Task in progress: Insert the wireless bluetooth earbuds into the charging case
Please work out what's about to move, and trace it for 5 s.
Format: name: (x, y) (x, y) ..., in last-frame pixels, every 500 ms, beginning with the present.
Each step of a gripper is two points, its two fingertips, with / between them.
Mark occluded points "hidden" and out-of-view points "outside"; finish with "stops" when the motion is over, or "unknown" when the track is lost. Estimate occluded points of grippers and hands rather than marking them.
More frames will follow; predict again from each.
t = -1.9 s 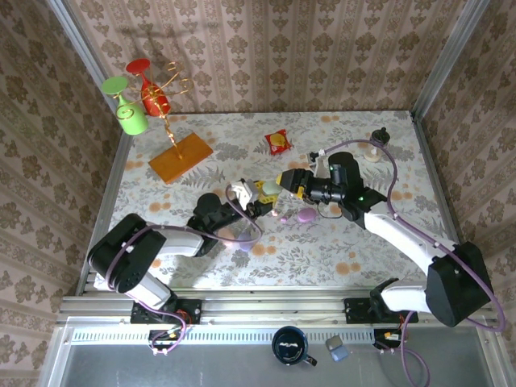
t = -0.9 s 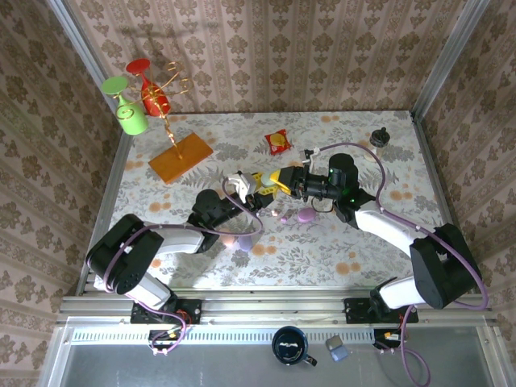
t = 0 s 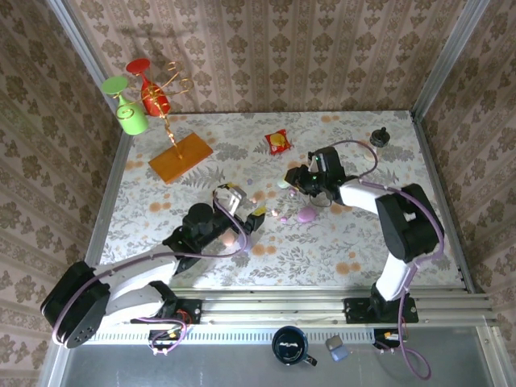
peach charging case: (227, 237) (227, 237) (227, 237) (227, 237) (227, 237) (229, 235) (232, 233) (244, 221) (268, 195) (264, 206) (260, 218)
robot's left gripper: (239, 188)/(263, 206) (210, 209)/(238, 216) (199, 218)/(228, 215) (182, 223)/(208, 211) (171, 222)/(196, 207) (171, 226)/(196, 211) (172, 226)/(196, 211) (178, 216)/(200, 210) (213, 203)/(235, 217) (242, 212)/(253, 238) (257, 214)/(263, 239)
robot's right gripper: (285, 178)/(290, 181) (279, 171)/(285, 174) (283, 166)/(298, 173) (270, 193)/(288, 189) (237, 235)/(254, 222) (223, 243)/(236, 229) (229, 243)/(236, 235) (249, 226)/(256, 218) (271, 205)/(277, 197) (271, 220)/(274, 212) (267, 228)/(268, 220)

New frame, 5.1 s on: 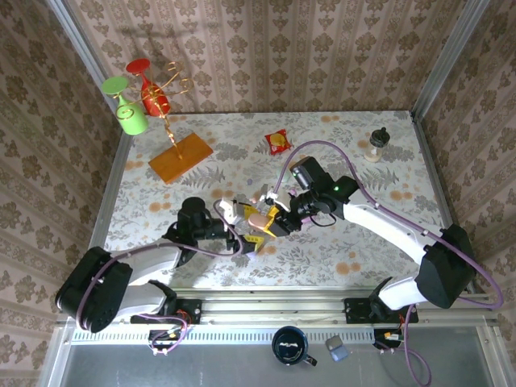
peach charging case: (259, 221) (259, 222) (259, 222) (261, 219) (261, 219) (260, 219) (260, 219) (260, 219) (261, 217) (252, 206) (240, 197)
robot's left gripper: (260, 215)/(264, 238) (262, 217)/(264, 234) (261, 217)/(262, 233) (260, 218)/(261, 234) (261, 217)/(262, 232) (262, 217)/(263, 232) (263, 219)/(263, 229) (262, 217)/(263, 227) (262, 219)/(263, 229) (254, 209)/(256, 219) (233, 197)/(239, 205)
robot's right gripper: (266, 229)/(267, 221) (266, 230)/(267, 222) (267, 230)/(267, 222) (269, 227)/(270, 219) (269, 227)/(269, 220) (269, 228)/(270, 220) (270, 228)/(270, 220) (268, 225)/(273, 209) (269, 209)/(278, 191) (279, 199)/(292, 185) (274, 195)/(286, 195)

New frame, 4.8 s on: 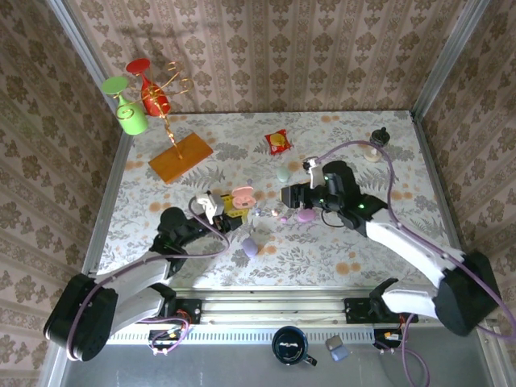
peach charging case: (244, 198) (236, 197) (230, 197) stops
peach earbud: (275, 213) (275, 213) (275, 214) (275, 218) (275, 218) (274, 223) (273, 227) (272, 227) hidden (272, 226) (270, 228)
magenta earbud: (283, 219) (283, 219) (283, 219) (283, 219) (283, 219) (282, 225) (281, 228) (281, 231) (282, 236) stops
robot's left gripper: (242, 200)/(247, 209) (229, 199)/(236, 206) (229, 201)/(236, 208) stops
robot's right gripper: (282, 191)/(297, 187) (266, 198)/(277, 198) (261, 210)/(271, 209) (261, 214)/(272, 212) (264, 211)/(277, 209) (263, 220)/(276, 218) (263, 224)/(277, 222) (263, 227)/(276, 225) (268, 225)/(279, 224) (264, 220)/(273, 220) (265, 224)/(271, 224)

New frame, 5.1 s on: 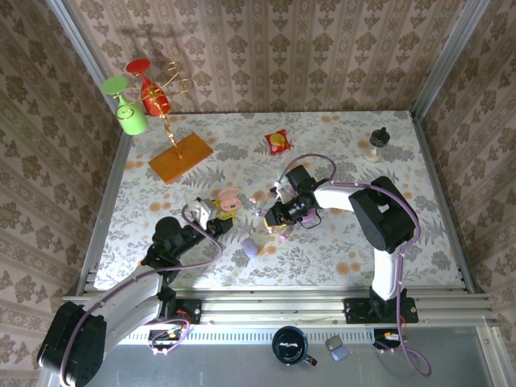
peach charging case: (229, 200) (229, 200) (229, 201) (240, 205) (255, 208) (266, 211) (266, 211) (266, 211) (265, 210) (256, 199) (234, 187)
peach earbud: (270, 229) (270, 230) (276, 228) hidden hidden hidden hidden hidden (267, 214) (258, 204) (238, 192)
robot's left gripper: (228, 203)/(235, 210) (228, 203)/(234, 210) (228, 204)/(234, 211) (235, 210)/(241, 217) (250, 210)/(255, 217) (264, 214)/(267, 223) (265, 214)/(268, 223) (264, 214)/(268, 222) (265, 213)/(268, 221) (261, 204)/(265, 212) (229, 187)/(235, 195)
robot's right gripper: (265, 225)/(271, 225) (266, 228)/(271, 228) (271, 227)/(275, 226) (295, 210)/(300, 209) (292, 205)/(297, 204) (275, 211)/(279, 208) (272, 213)/(276, 211) (271, 212)/(274, 210) (270, 213)/(273, 210) (270, 214)/(280, 206) (273, 195)/(284, 193)

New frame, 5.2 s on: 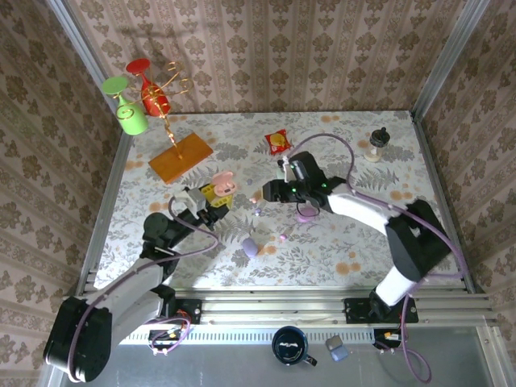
peach charging case: (224, 184) (223, 189) (227, 190) (229, 192) (231, 193) (233, 192) (218, 187) (208, 186) stops
peach earbud: (228, 188) (228, 193) (231, 194) (233, 196) (235, 197) (237, 197) (222, 191) (213, 190) stops
peach earbud: (253, 200) (253, 200) (255, 201) (275, 206) hidden hidden hidden hidden hidden hidden hidden
robot's left gripper: (224, 186)/(230, 194) (223, 192)/(229, 199) (225, 194)/(232, 201) (228, 195)/(234, 202) (232, 197)/(238, 204) (233, 197)/(239, 204) (218, 191)/(225, 197) (206, 190)/(214, 196) stops
robot's right gripper: (264, 192)/(276, 192) (253, 196)/(261, 196) (254, 198)/(258, 198) (279, 202)/(283, 202) (276, 206)/(286, 208) (266, 208)/(276, 208) (262, 206)/(273, 204) (272, 204)/(281, 197) stops

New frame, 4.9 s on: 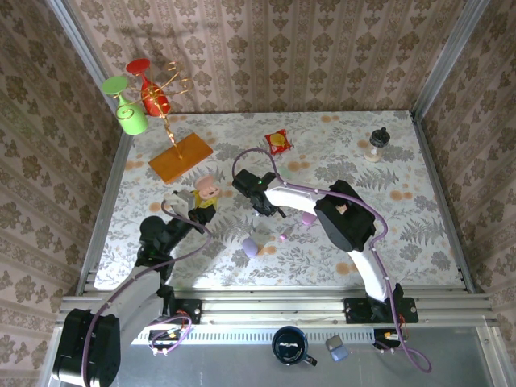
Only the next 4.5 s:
peach charging case: (207, 188) (207, 188) (214, 191) (239, 191) (258, 185) stops
peach earbud: (212, 191) (212, 191) (219, 194) (244, 195) (261, 189) (262, 189) (262, 189) hidden hidden (261, 190)
robot's left gripper: (207, 192)/(214, 197) (207, 192)/(215, 197) (214, 195)/(221, 201) (238, 194)/(245, 201) (255, 186)/(261, 194) stops
robot's right gripper: (273, 204)/(278, 197) (273, 202)/(276, 198) (277, 196)/(281, 193) (282, 190)/(286, 190) (264, 181)/(267, 181) (256, 182)/(258, 182) (255, 183)/(257, 183) (254, 182)/(259, 183) (253, 180)/(262, 179) (257, 177)/(267, 172)

